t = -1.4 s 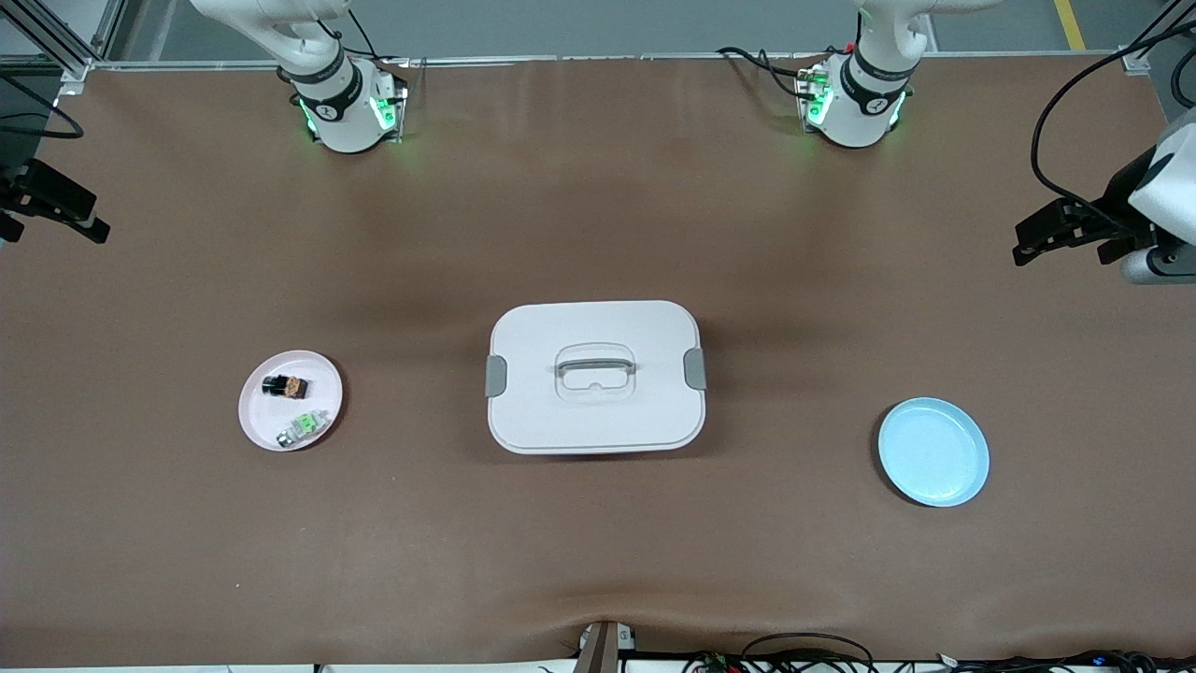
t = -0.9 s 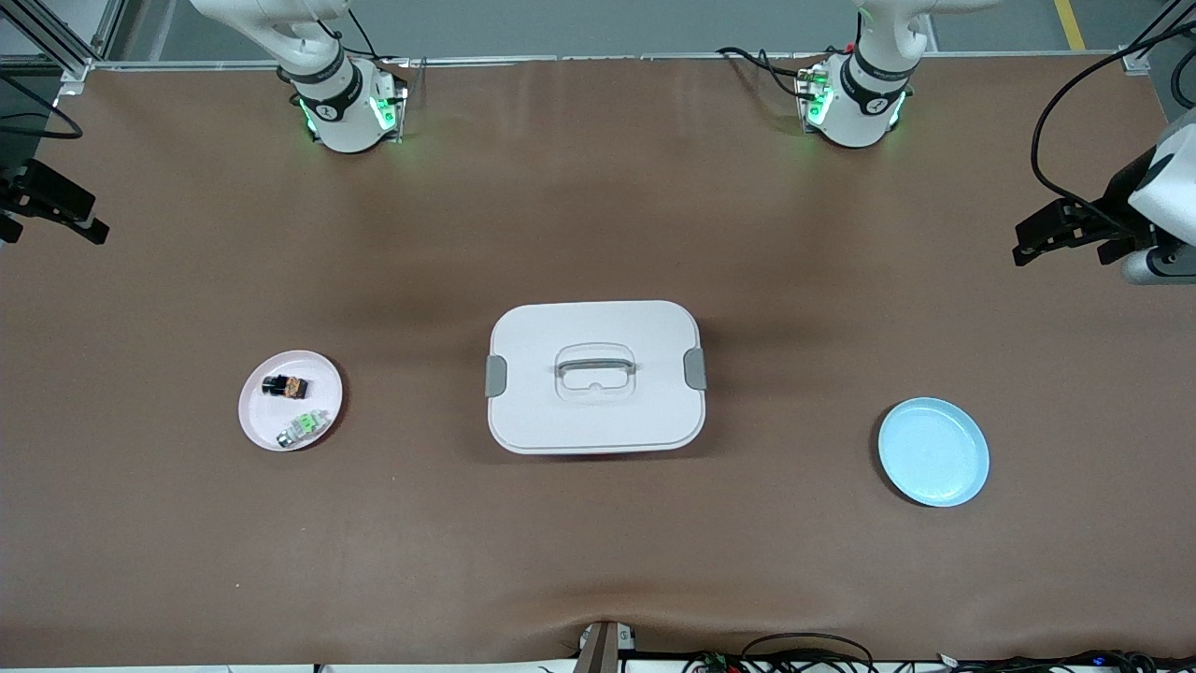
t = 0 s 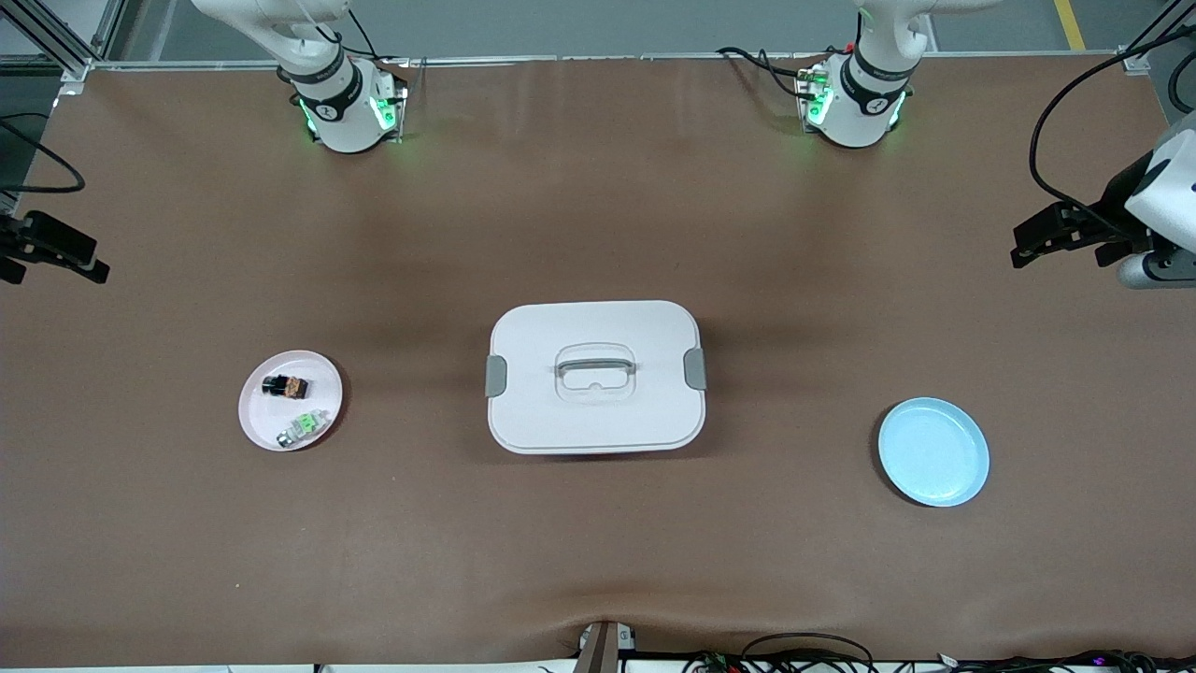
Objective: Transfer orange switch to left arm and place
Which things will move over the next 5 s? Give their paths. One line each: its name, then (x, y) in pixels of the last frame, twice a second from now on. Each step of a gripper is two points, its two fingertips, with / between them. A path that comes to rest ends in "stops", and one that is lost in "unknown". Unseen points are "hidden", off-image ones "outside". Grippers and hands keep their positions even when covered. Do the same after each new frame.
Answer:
robot's right gripper: (26, 276)/(104, 276) (80, 321)/(148, 322) (80, 340)/(146, 342) (141, 372)/(197, 376) (180, 380)/(230, 387) (204, 383)/(251, 393) (228, 378)/(273, 388) (242, 377)/(288, 385) (249, 379)/(295, 387) stops

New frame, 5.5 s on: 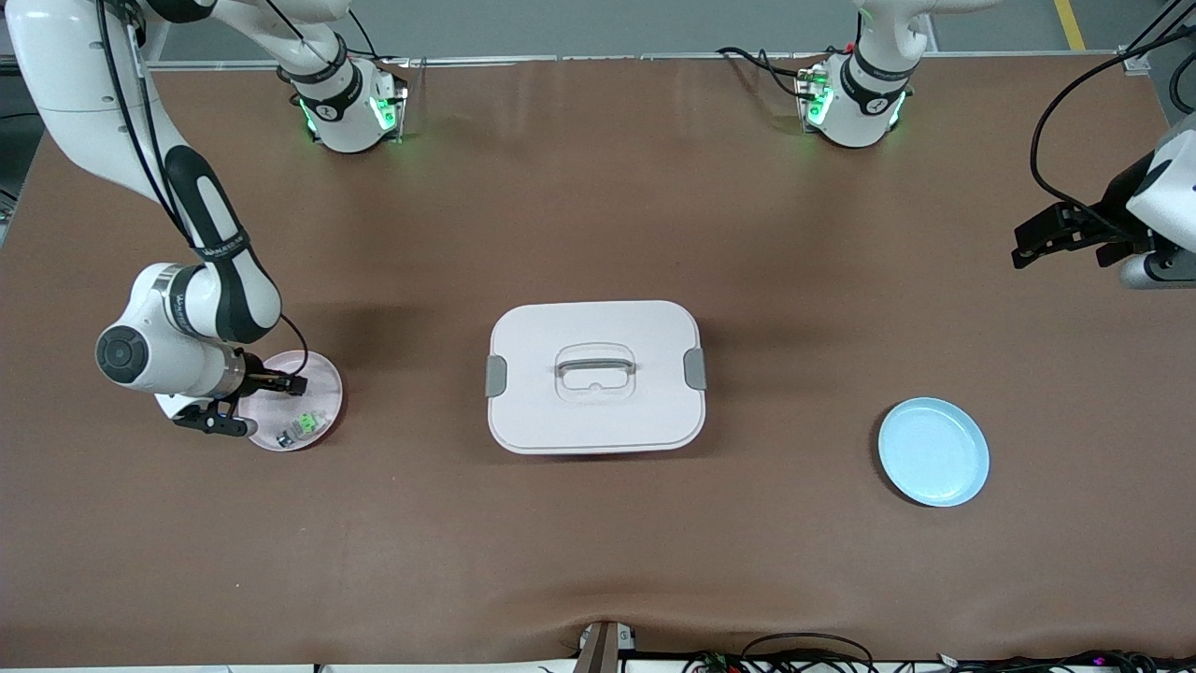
black and orange switch: (286, 385) (293, 385) (290, 378) (324, 368) (383, 355) (470, 334) (573, 311) (655, 313) (690, 309) (719, 283) (743, 260)
robot's left gripper: (1018, 262)/(1095, 261) (1018, 262)/(1095, 261) (1018, 262)/(1095, 261) (1022, 262)/(1099, 261) (1023, 260)/(1101, 260) (978, 255)/(1042, 261) (918, 254)/(958, 267) (877, 252)/(903, 267) (812, 243)/(845, 261) (760, 234)/(797, 255) (736, 254)/(775, 272)
robot's right gripper: (266, 379)/(299, 385) (276, 377)/(307, 385) (274, 362)/(302, 380) (314, 350)/(337, 377) (379, 335)/(397, 373) (469, 308)/(479, 358) (577, 279)/(578, 335) (664, 282)/(662, 335) (700, 281)/(695, 334) (725, 254)/(720, 306) (756, 222)/(751, 274)

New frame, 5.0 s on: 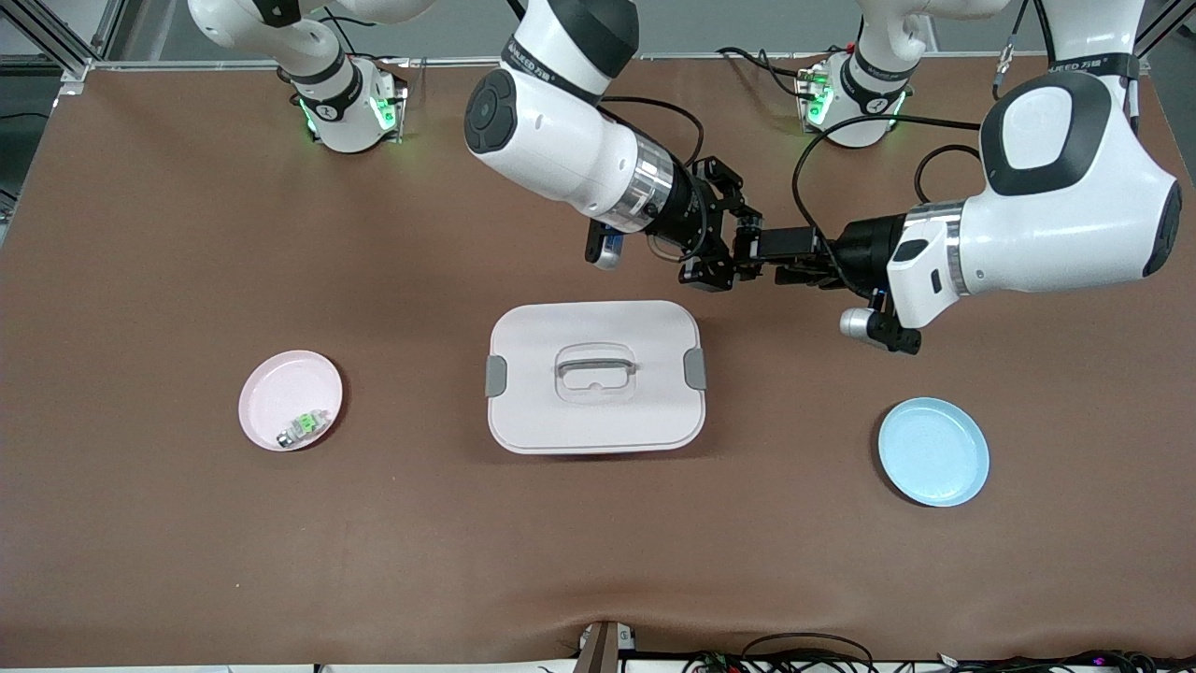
black and orange switch: (746, 258) (749, 265) (751, 269) (755, 273) (756, 274) (777, 282) (860, 313) (951, 349) (964, 379) (974, 409) (971, 435)
robot's left gripper: (736, 255)/(774, 274) (731, 256)/(770, 274) (732, 246)/(769, 263) (736, 250)/(751, 257) (736, 250)/(752, 258) (751, 259)/(766, 265) (839, 298)/(858, 300) (933, 343)/(950, 335) (957, 387)/(967, 368) (970, 428)/(974, 407) (969, 452)/(968, 431)
robot's right gripper: (756, 222)/(750, 274) (761, 233)/(752, 286) (765, 237)/(756, 289) (767, 237)/(758, 290) (768, 237)/(759, 290) (762, 240)/(749, 309) (729, 263)/(721, 332) (656, 272)/(671, 336) (573, 275)/(602, 335) (443, 290)/(492, 329) (304, 322)/(375, 332)

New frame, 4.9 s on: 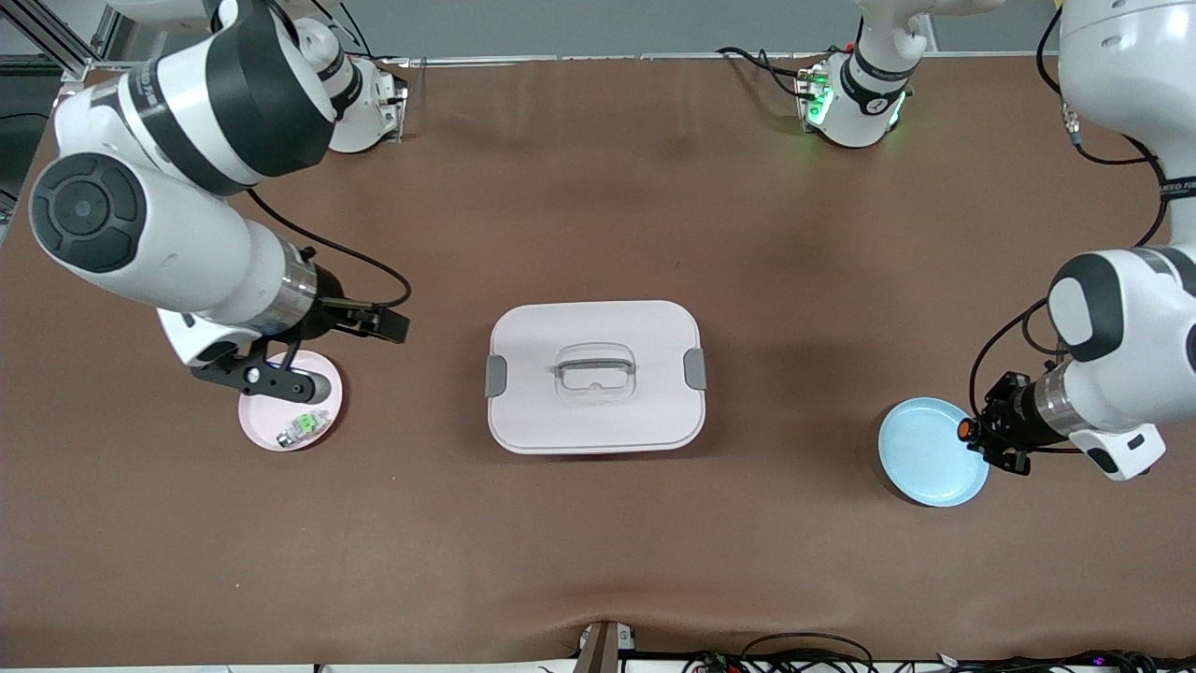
black and orange switch: (975, 432) (951, 447) (940, 450) (935, 448) (930, 445) stops
robot's left gripper: (973, 448)/(973, 427) (947, 460)/(945, 440) (934, 462)/(932, 443) (925, 460)/(923, 441) (920, 455)/(918, 437) (921, 455)/(919, 436) (920, 455)/(918, 437) (921, 467)/(917, 425) (917, 467)/(921, 417) (914, 470)/(931, 422) (920, 473)/(954, 436)
robot's right gripper: (327, 319)/(395, 333) (197, 352)/(273, 347) (103, 362)/(180, 354) (43, 348)/(124, 344) (17, 336)/(101, 333) (14, 322)/(96, 320) (25, 283)/(105, 281) (19, 280)/(100, 278) outside/(81, 268) (2, 252)/(80, 261) outside/(75, 249)

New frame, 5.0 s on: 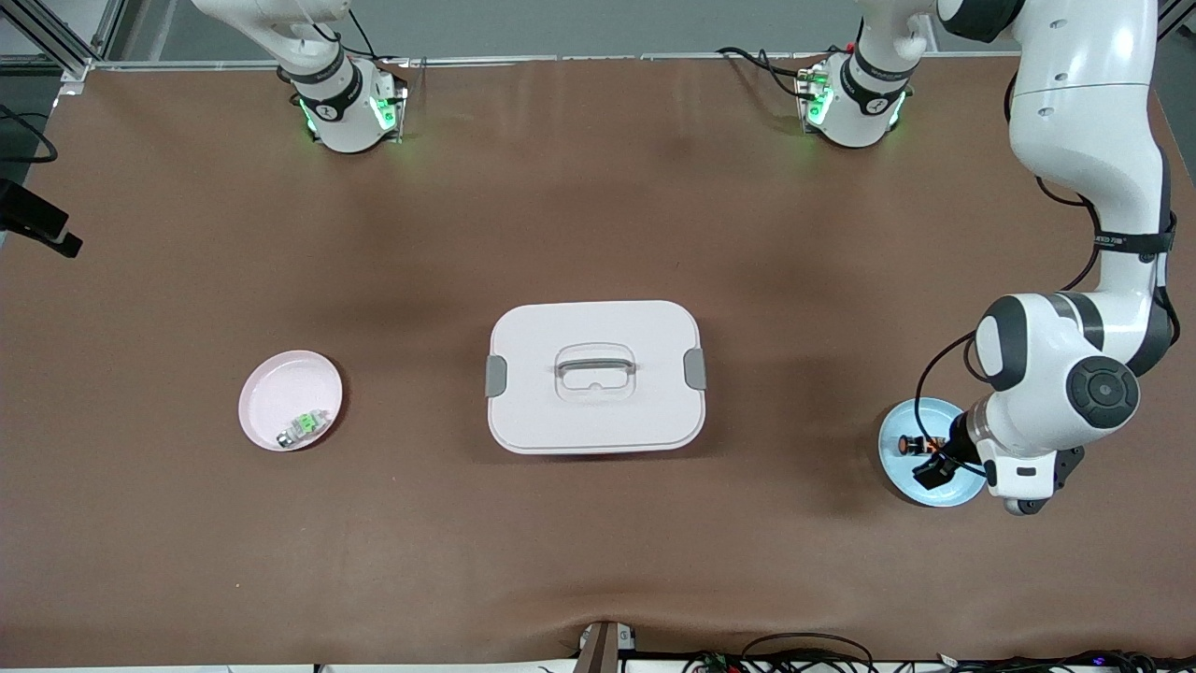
robot's left gripper: (920, 473)/(953, 435) (940, 490)/(982, 457) (996, 491)/(1041, 457) (1013, 442)/(1073, 422) (1026, 377)/(1094, 367) (1015, 305)/(1086, 304) (989, 280)/(1064, 284) (997, 255)/(1074, 258) (1024, 269)/(1104, 273) (1029, 287)/(1110, 290) (1032, 278)/(1113, 281)

